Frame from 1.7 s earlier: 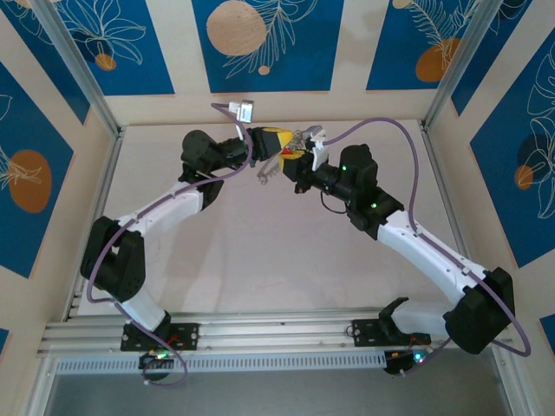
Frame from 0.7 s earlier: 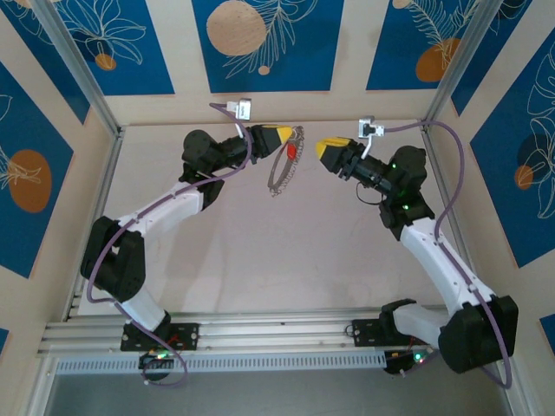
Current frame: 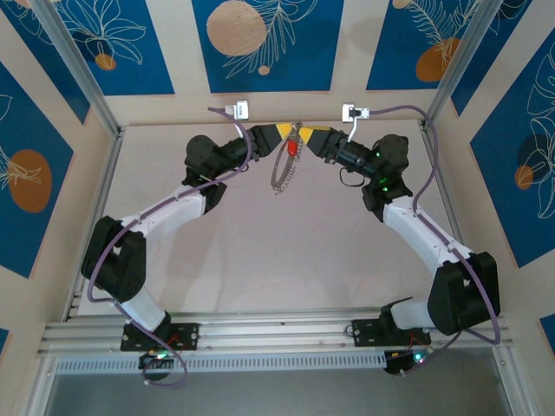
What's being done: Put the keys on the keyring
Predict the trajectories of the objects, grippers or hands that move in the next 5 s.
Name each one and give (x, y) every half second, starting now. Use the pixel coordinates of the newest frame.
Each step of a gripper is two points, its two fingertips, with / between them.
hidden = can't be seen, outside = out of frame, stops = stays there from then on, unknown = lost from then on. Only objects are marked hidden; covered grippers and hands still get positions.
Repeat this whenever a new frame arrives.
oval metal plate with keyrings: (288, 158) (288, 159) (289, 161) (290, 163) (299, 165) (297, 170) (294, 174) (291, 176) (292, 175) (293, 174) (292, 169)
key with red tag: (293, 147) (294, 148) (295, 148) (296, 150) (304, 151) (303, 155) (300, 159) (297, 161) (295, 160) (296, 159) (296, 154)
robot's left gripper: (290, 126)/(290, 126) (291, 127)/(291, 127) (292, 128)/(292, 128) (293, 128)/(293, 128) (292, 134)/(293, 138) (287, 132)/(288, 141) (289, 142)/(290, 149) (291, 145)/(292, 149) (293, 146)/(293, 146) (295, 148)/(295, 148) (295, 138)/(295, 138)
robot's right gripper: (301, 130)/(303, 129) (297, 128)/(298, 127) (296, 126)/(297, 126) (296, 126)/(296, 126) (306, 129)/(306, 129) (304, 133)/(304, 132) (296, 140)/(296, 140) (294, 141)/(294, 141) (293, 141)/(293, 140) (294, 134)/(295, 132) (316, 141)/(318, 139)

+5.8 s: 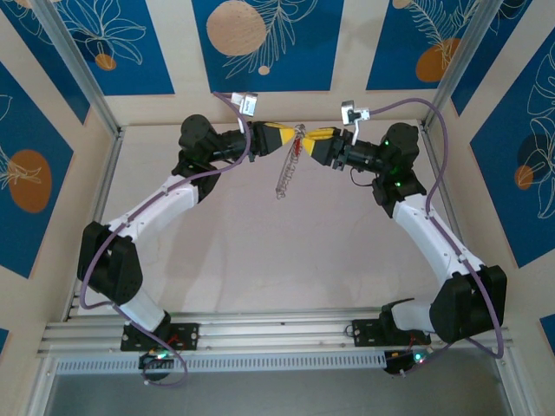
oval metal plate with keyrings: (290, 161) (290, 161) (287, 157) (284, 153) (302, 164) (297, 165) (293, 169) (303, 165) (295, 168) stops
robot's right gripper: (303, 140)/(306, 135) (299, 140)/(299, 140) (293, 145)/(294, 145) (292, 144)/(292, 144) (294, 156)/(299, 149) (318, 147)/(322, 141) (313, 139)/(316, 135) (312, 139)/(314, 135) (306, 136)/(308, 133) (304, 134)/(304, 134) (301, 133)/(301, 133)

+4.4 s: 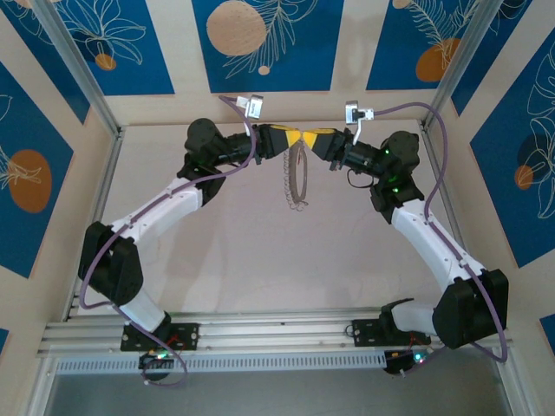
key with red tag: (299, 153) (299, 156) (298, 158) (296, 161) (295, 164) (294, 163) (296, 164) (300, 160) (302, 159) (300, 157) (296, 156)
robot's left gripper: (300, 134)/(300, 134) (300, 135)/(300, 139) (289, 134)/(289, 142) (289, 143)/(289, 149) (292, 145)/(293, 152) (295, 147)/(296, 152) (297, 147)/(297, 147) (299, 143)/(299, 144) stops
robot's right gripper: (304, 134)/(304, 134) (302, 133)/(302, 132) (301, 136)/(301, 136) (300, 141)/(300, 141) (296, 143)/(296, 143) (296, 142)/(296, 142) (296, 142)/(296, 142) (314, 148)/(316, 142) (311, 160)/(314, 154) (300, 164)/(303, 158) (294, 159)/(295, 156)

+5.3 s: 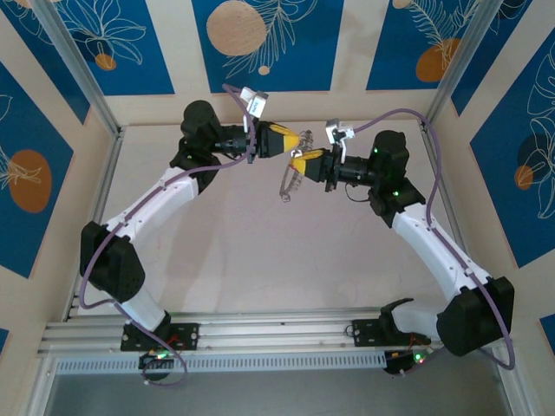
oval metal plate with keyrings: (296, 166) (290, 171) (294, 175) (296, 178) (297, 178) (301, 177) (302, 178) (303, 179) (304, 170) (302, 166) (298, 162)
key with red tag: (296, 157) (306, 159) (310, 158) (312, 158) (312, 158) (314, 159) (313, 158) (314, 157) (317, 151) (314, 149) (307, 145)
robot's left gripper: (299, 140)/(299, 140) (299, 144)/(299, 144) (299, 146)/(299, 147) (299, 147)/(299, 147) (299, 147)/(299, 147) (299, 147)/(299, 147) (299, 149)/(299, 149) (300, 149)/(300, 149) (295, 146)/(297, 156) (271, 145)/(279, 153) (261, 153)/(271, 161)
robot's right gripper: (295, 160)/(295, 160) (305, 159)/(305, 158) (312, 155)/(313, 155) (309, 153)/(309, 153) (313, 155)/(313, 155) (312, 156)/(313, 156) (308, 152)/(308, 152) (314, 154)/(314, 154) (318, 144)/(319, 144) (313, 147)/(313, 147) (303, 142)/(304, 142)

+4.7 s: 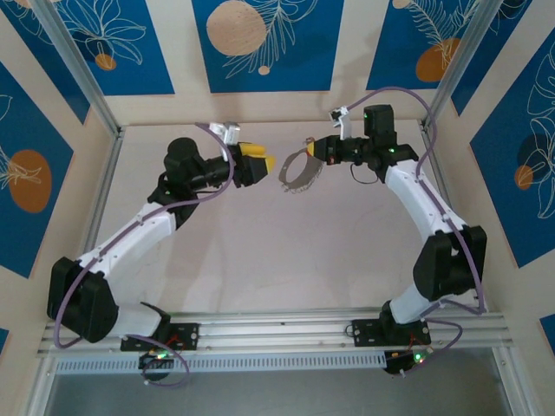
oval metal plate with keyrings: (301, 168) (297, 158) (295, 171) (293, 188) (293, 197) stops
key with red tag: (311, 149) (304, 143) (312, 173) (310, 202) (300, 222) (296, 228) stops
robot's left gripper: (264, 149)/(273, 158) (260, 153)/(270, 162) (260, 154)/(269, 162) (260, 156)/(269, 163) (261, 159)/(271, 165) (257, 159)/(271, 167) (191, 154)/(222, 160) (160, 201)/(192, 201) (167, 204)/(197, 206) (165, 196)/(195, 198) unknown
robot's right gripper: (309, 148)/(310, 147) (301, 142)/(302, 142) (310, 174)/(311, 174) (311, 201)/(312, 201) (298, 226)/(303, 227) (307, 206)/(321, 206) (340, 170)/(367, 175) (357, 177)/(387, 182) (357, 200)/(385, 202) (350, 194)/(378, 193) unknown

